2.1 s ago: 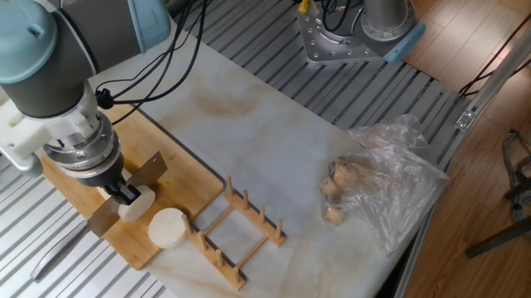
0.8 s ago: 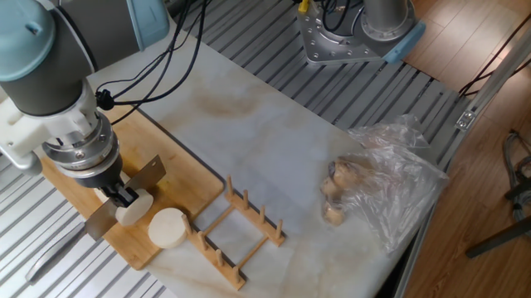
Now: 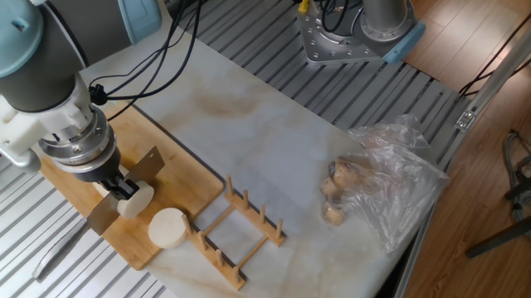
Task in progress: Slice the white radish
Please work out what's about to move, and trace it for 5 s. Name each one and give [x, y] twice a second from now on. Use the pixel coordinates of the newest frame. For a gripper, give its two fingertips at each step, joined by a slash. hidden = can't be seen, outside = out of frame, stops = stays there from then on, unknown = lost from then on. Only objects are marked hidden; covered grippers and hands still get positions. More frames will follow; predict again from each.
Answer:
gripper: [123, 196]/[118, 192] [125, 195]/[119, 190] [125, 191]/[120, 187] [124, 188]/[120, 186] [126, 183]/[126, 183] [134, 181]/[133, 181] [138, 177]/[137, 176] [142, 175]/[141, 175] [145, 176]/[145, 176] [149, 177]/[149, 177] [152, 179]/[151, 178]

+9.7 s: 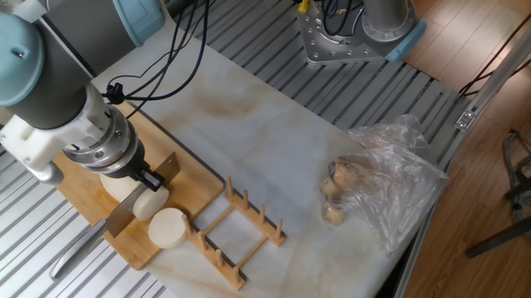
steel cleaver knife: [120, 209] [123, 209] [126, 209] [129, 207] [130, 204] [129, 204] [129, 205] [127, 204] [127, 202] [140, 199] [154, 197]
gripper: [151, 179]/[151, 179] [151, 180]/[151, 179] [155, 181]/[154, 180] [157, 179]/[156, 179] [159, 172]/[159, 172] [157, 170]/[157, 170] [159, 171]/[159, 171] [159, 171]/[158, 170] [153, 167]/[153, 167] [154, 168]/[153, 168] [177, 159]/[176, 158]

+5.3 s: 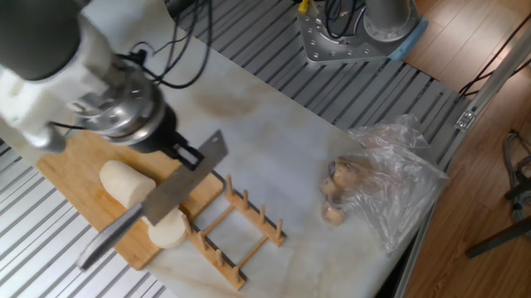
steel cleaver knife: [162, 195] [184, 206] [191, 212] [196, 216] [195, 217] [194, 218] [195, 219] stops
gripper: [190, 157]/[190, 156] [218, 169]/[218, 168] [231, 180]/[231, 179] [231, 183]/[230, 183] [228, 186]/[227, 186] [226, 187]/[226, 186] [228, 188]/[226, 185] [231, 190]/[226, 185] [233, 192]/[226, 185] [223, 198]/[216, 191] [212, 205]/[206, 199]

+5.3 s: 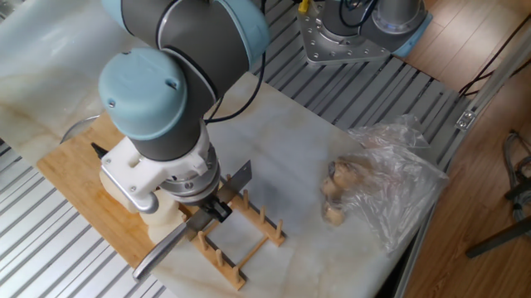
steel cleaver knife: [197, 219] [198, 219] [198, 219] [199, 218] [195, 215] [177, 207] [143, 196] [105, 184] [89, 177] stops
gripper: [212, 208]/[205, 202] [211, 210]/[206, 204] [210, 211]/[207, 207] [210, 208]/[209, 208] [211, 207]/[210, 207] [188, 198]/[188, 198] [147, 187]/[147, 186] [114, 176]/[114, 176] [97, 166]/[96, 166] [95, 170]/[94, 169] [99, 175]/[98, 175]

